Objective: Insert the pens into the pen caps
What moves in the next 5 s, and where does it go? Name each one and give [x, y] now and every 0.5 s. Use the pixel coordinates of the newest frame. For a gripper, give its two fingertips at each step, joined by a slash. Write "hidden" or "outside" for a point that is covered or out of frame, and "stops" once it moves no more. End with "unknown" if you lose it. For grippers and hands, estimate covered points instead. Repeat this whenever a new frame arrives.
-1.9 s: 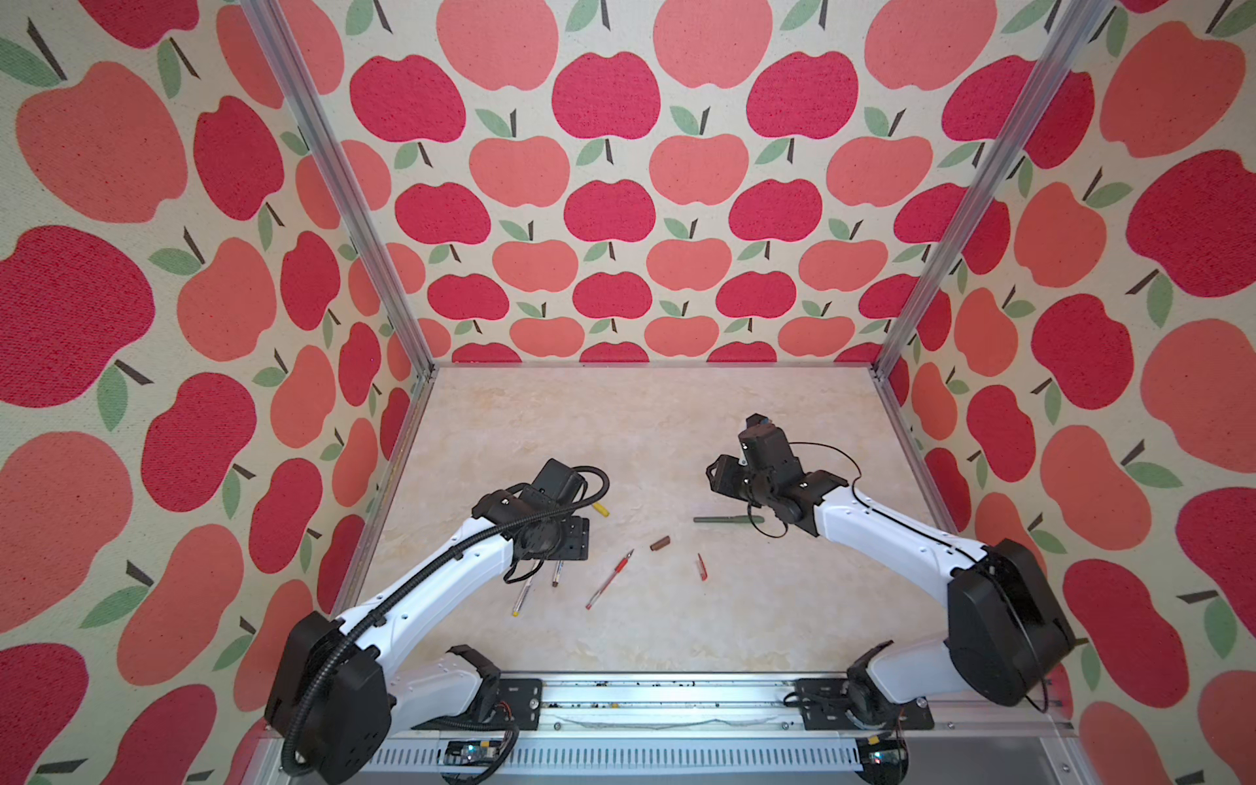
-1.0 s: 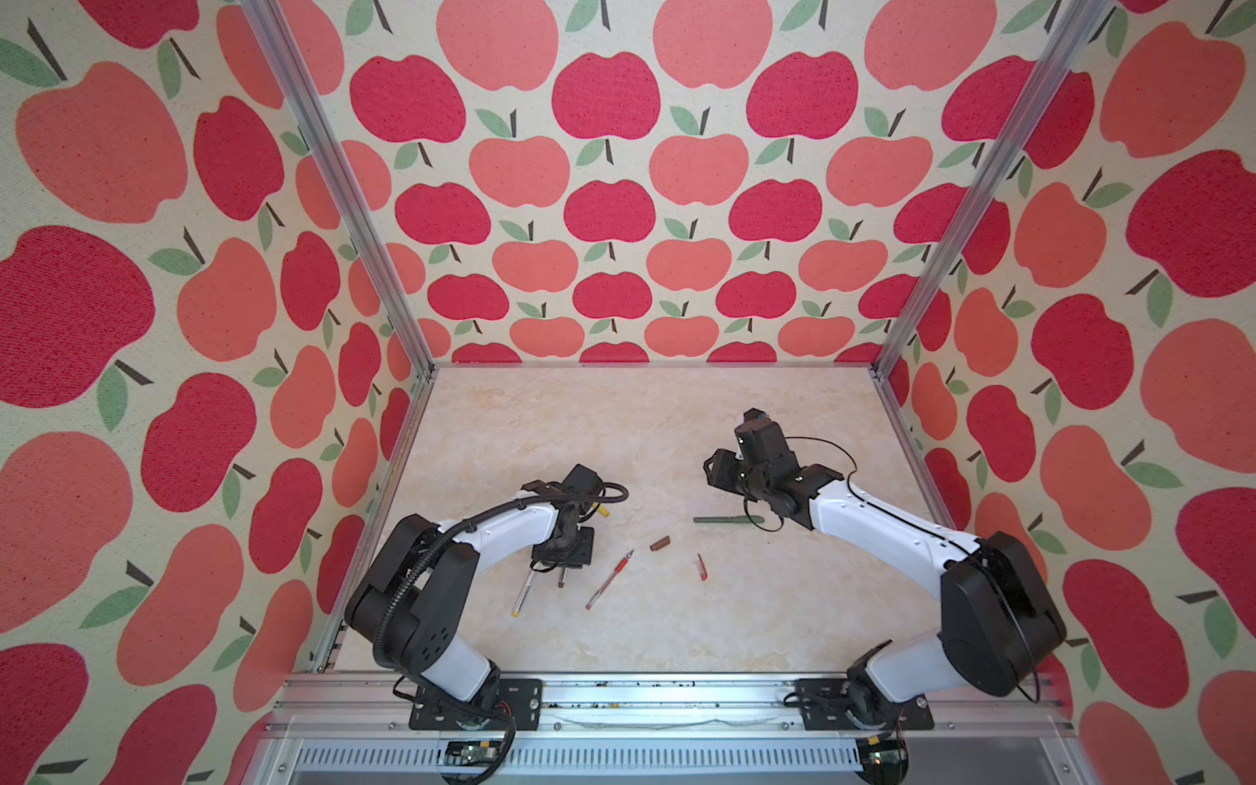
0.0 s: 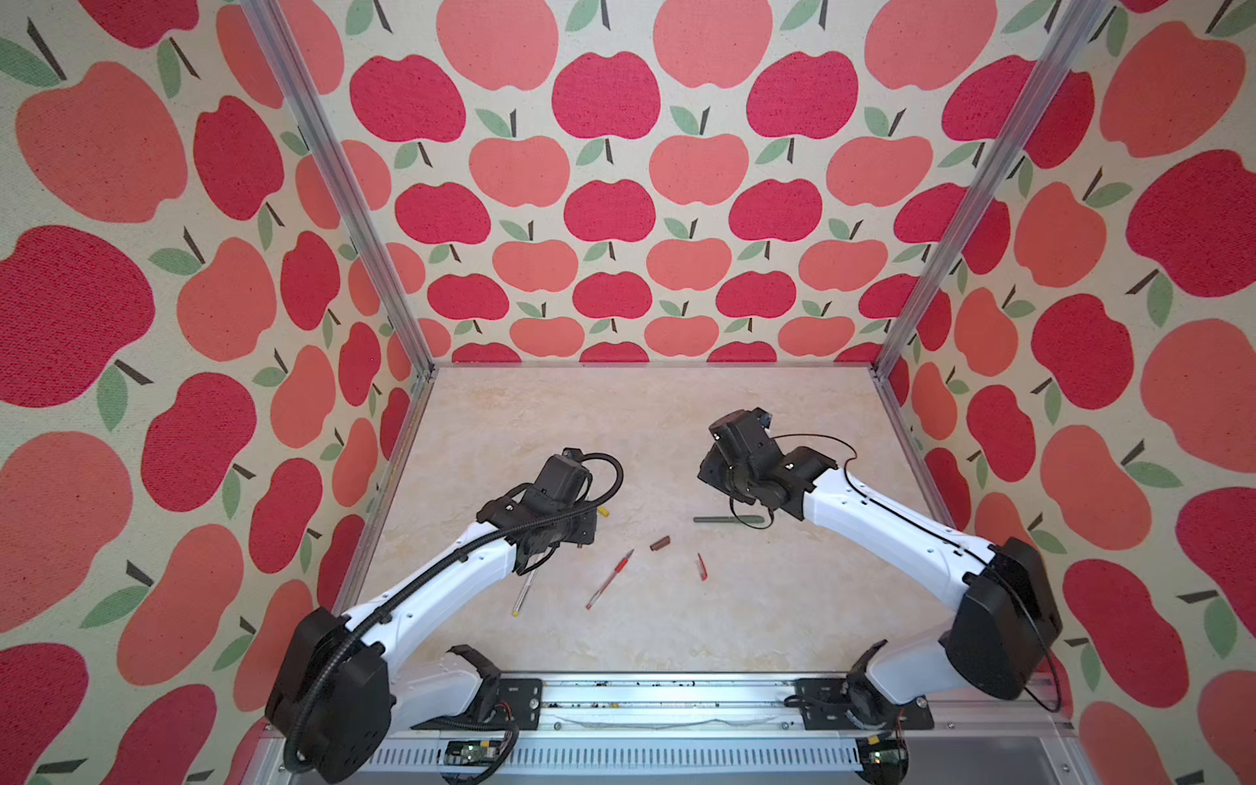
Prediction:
white pen with brown end: hidden [565, 483] [568, 483] [571, 483] [575, 484] [577, 485] [582, 486] [604, 492] [629, 495] [643, 491] [656, 488]
brown pen cap: [659, 542] [659, 542] [659, 542] [659, 542] [659, 542] [659, 542] [659, 542] hidden hidden hidden [669, 430]
left gripper: [575, 532]/[583, 532] [559, 502]/[569, 502] [562, 504]/[572, 504] [564, 506]/[574, 506] [566, 506]/[576, 506] [567, 506]/[577, 506] [573, 506]/[582, 506] [598, 503]/[606, 504] [626, 499]/[633, 503] [640, 495]/[646, 500] [654, 492]/[658, 497]
right gripper: [701, 473]/[710, 487] [661, 491]/[677, 506] [653, 519]/[670, 535] [651, 536]/[666, 551] [654, 539]/[664, 549] [656, 539]/[663, 547] [658, 524]/[666, 531] [675, 492]/[681, 500] [691, 469]/[694, 477] [681, 450]/[683, 458] [672, 431]/[672, 439]

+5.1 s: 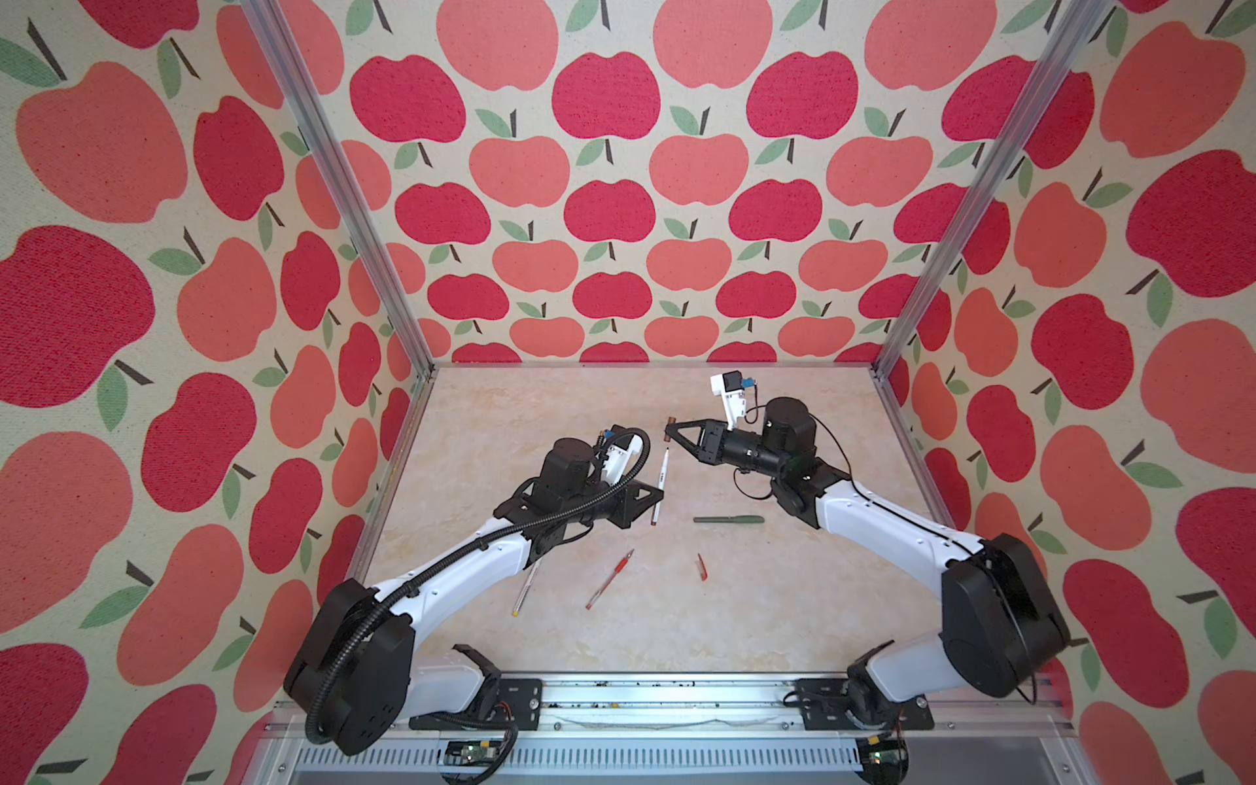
brown pen cap: [669, 430] [666, 430] [668, 430] [667, 432] [664, 436] [663, 443] [663, 449] [662, 452] [663, 456] [663, 443] [679, 443]
right gripper: [669, 426]/[669, 434] [666, 426]/[666, 434] [668, 426]/[668, 434] [666, 428]/[667, 436] [662, 433]/[664, 440] [662, 439]/[663, 447] [662, 445]/[663, 453] [660, 448]/[662, 456] [662, 454]/[664, 464] [665, 460]/[667, 472] [727, 432]/[730, 441]

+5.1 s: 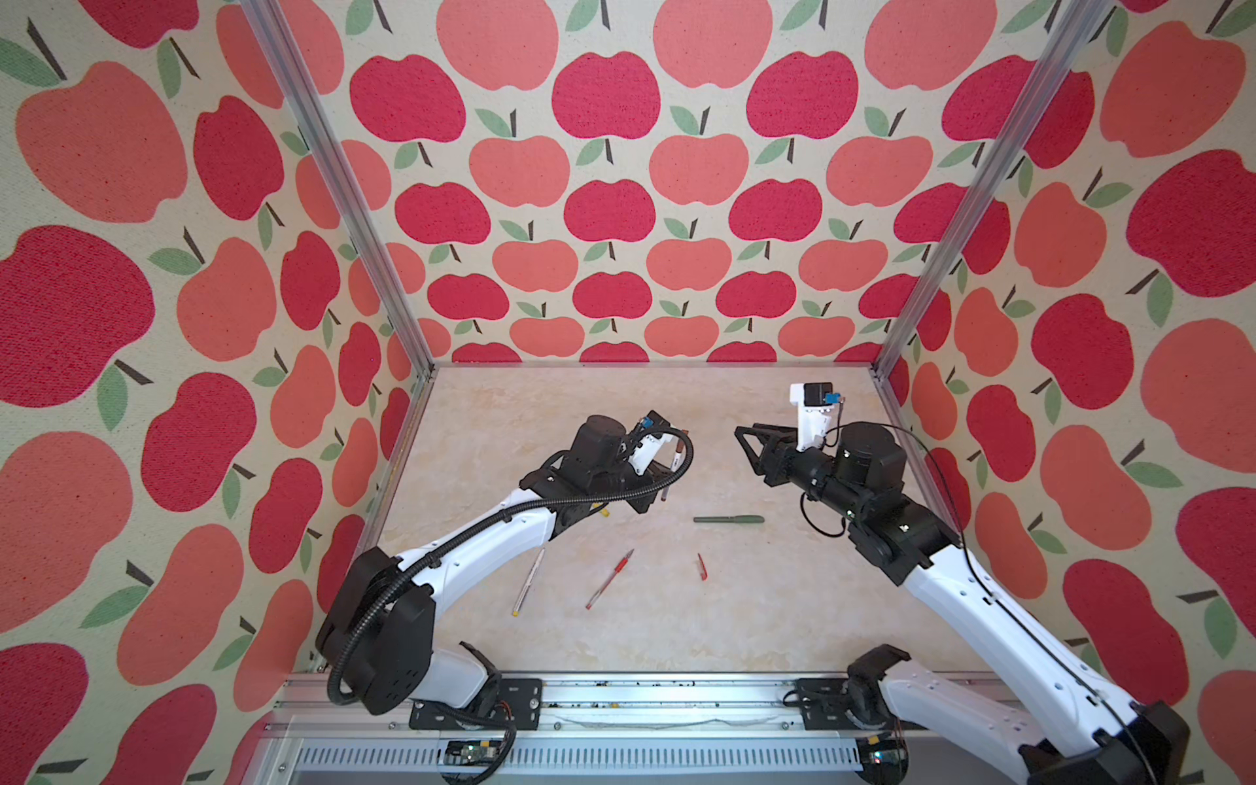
brown pen cap: [681, 444] [692, 455] hidden hidden hidden [712, 467] [712, 467] [712, 467] hidden hidden hidden
left gripper: [665, 473]/[671, 479] [669, 471]/[677, 477] [683, 483]/[689, 491] [687, 477]/[695, 491] [651, 466]/[661, 477] [615, 456]/[628, 463] [567, 498]/[587, 501] [524, 562]/[552, 561] [515, 585]/[540, 585] [526, 583]/[539, 584] [542, 581]/[552, 581]
right gripper: [736, 428]/[740, 436] [775, 443]/[780, 454] [787, 453]/[793, 467] [791, 455]/[795, 469] [779, 460]/[783, 473] [766, 465]/[772, 477] [703, 466]/[711, 477] [634, 475]/[647, 484] [618, 494]/[634, 502] stops

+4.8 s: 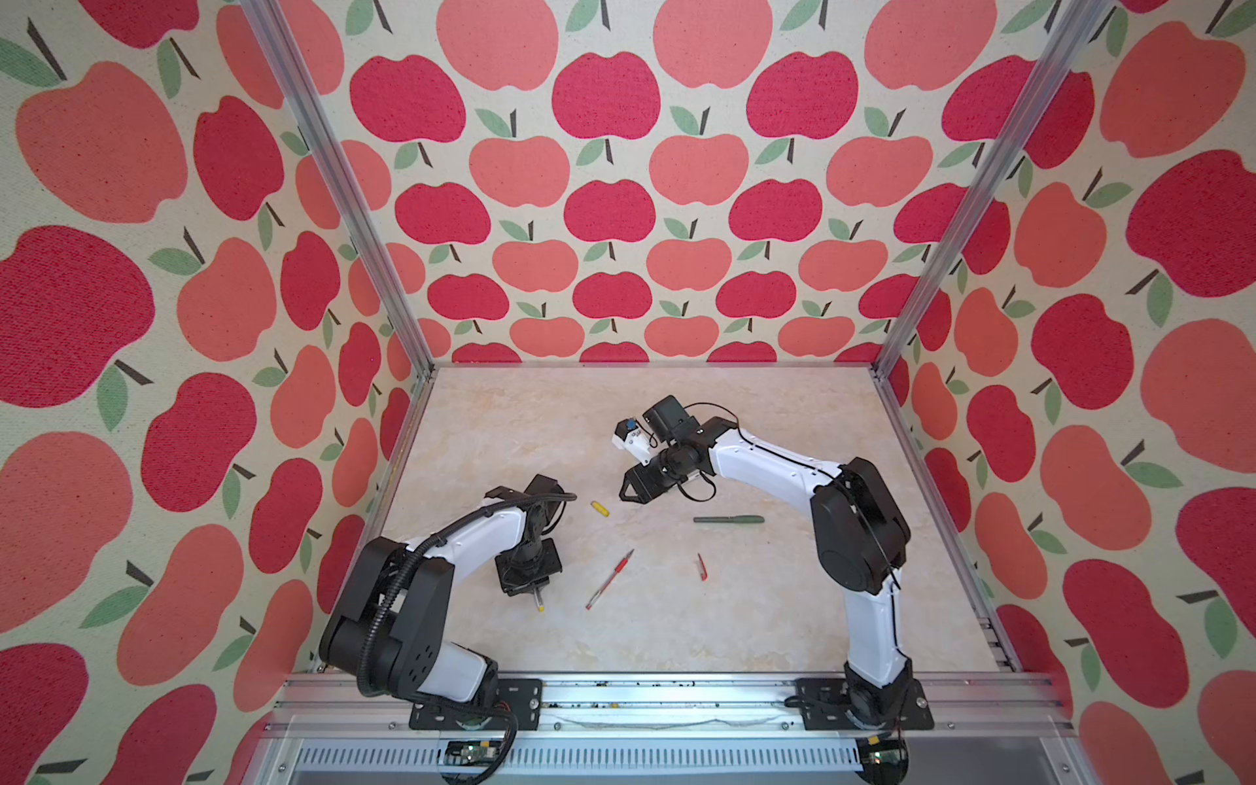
white pen with yellow end: [536, 575] [555, 571] hidden hidden hidden [641, 481] [679, 480] stops
yellow pen cap: [600, 508] [600, 508] hidden hidden hidden [700, 408] [698, 410] [693, 417] [691, 423] stops
left gripper: [532, 583]/[542, 583] [551, 580]/[561, 580] [547, 583]/[557, 583] [549, 580]/[559, 580] [580, 544]/[588, 546] [637, 491]/[643, 497] [676, 490]/[679, 496] stops
right gripper: [620, 493]/[636, 500] [605, 494]/[620, 502] [593, 508]/[604, 516] [598, 506]/[605, 512] [637, 470]/[643, 476] [697, 409]/[700, 416] [696, 407]/[696, 415] [691, 413]/[692, 421] [689, 419]/[689, 425] stops

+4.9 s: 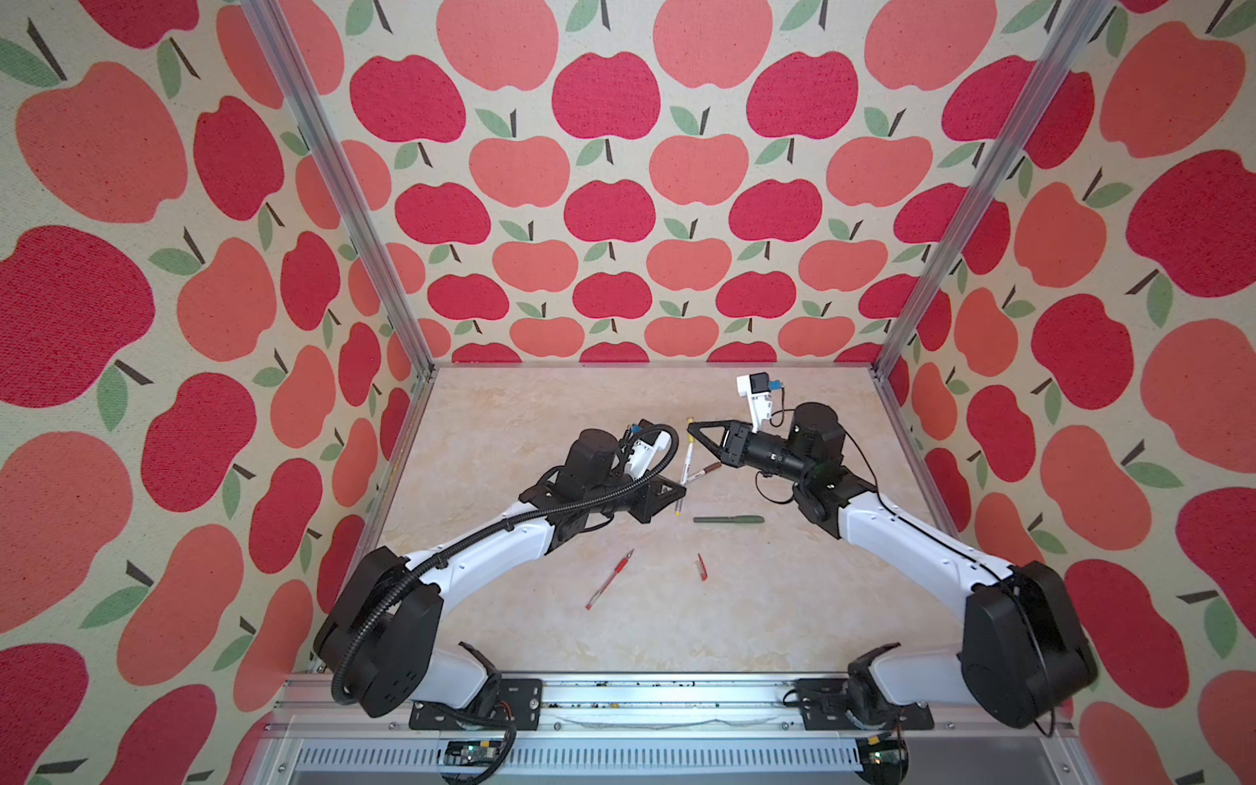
white pen with yellow end: [685, 477] [683, 481] [678, 477] [664, 477] [657, 477] [653, 479] [654, 478] [658, 464] [669, 444] [691, 470] [702, 502]
yellow pen cap: [691, 430] [687, 442] [682, 439] [672, 443] [667, 442] [663, 444] [664, 443] [668, 430] [682, 414] [711, 447] [728, 491]
left gripper: [681, 487]/[685, 493] [681, 491]/[685, 497] [676, 486]/[680, 492] [660, 484]/[664, 490] [653, 483]/[657, 489] [650, 487]/[653, 493] [650, 486]/[654, 492] [655, 470]/[658, 475] [664, 453]/[669, 459] [682, 474]/[687, 480] [691, 502]/[696, 510]
right gripper: [689, 424]/[689, 432] [685, 436]/[685, 444] [680, 433]/[680, 441] [672, 438]/[672, 445] [667, 438]/[667, 446] [661, 440]/[661, 447] [662, 439]/[662, 447] [673, 435]/[672, 444] [710, 430]/[710, 439] [771, 423]/[772, 433] [795, 436]/[797, 448]

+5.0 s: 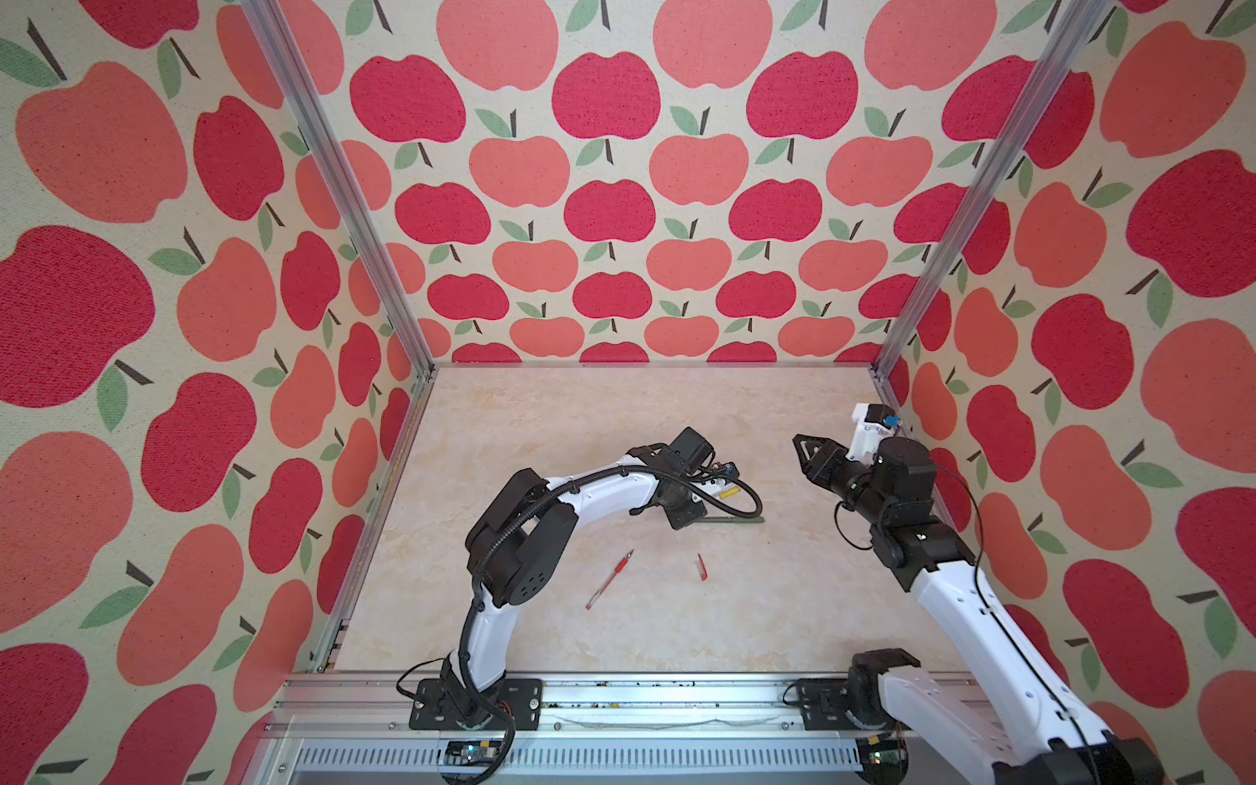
red pen: [610, 579] [610, 579] [610, 579] [610, 579] [610, 579] [610, 579] [610, 579] [610, 579] [608, 578] [604, 571] [599, 555]
left gripper: [691, 502]/[697, 510] [687, 502]/[693, 510] [687, 500]/[693, 512] [682, 499]/[689, 512] [651, 480]/[661, 490] [612, 533]/[628, 540] [600, 574]/[622, 582] [602, 579]/[619, 586] [604, 578]/[614, 582] [600, 572]/[610, 576] [595, 559]/[605, 561]
right gripper: [795, 436]/[797, 447] [791, 440]/[793, 451] [791, 442]/[793, 453] [791, 443]/[793, 455] [759, 467]/[765, 479] [708, 522]/[720, 533] [695, 559]/[712, 568] [693, 571]/[711, 578] [694, 572]/[706, 576] [700, 569]/[708, 573] [709, 569]/[716, 573]

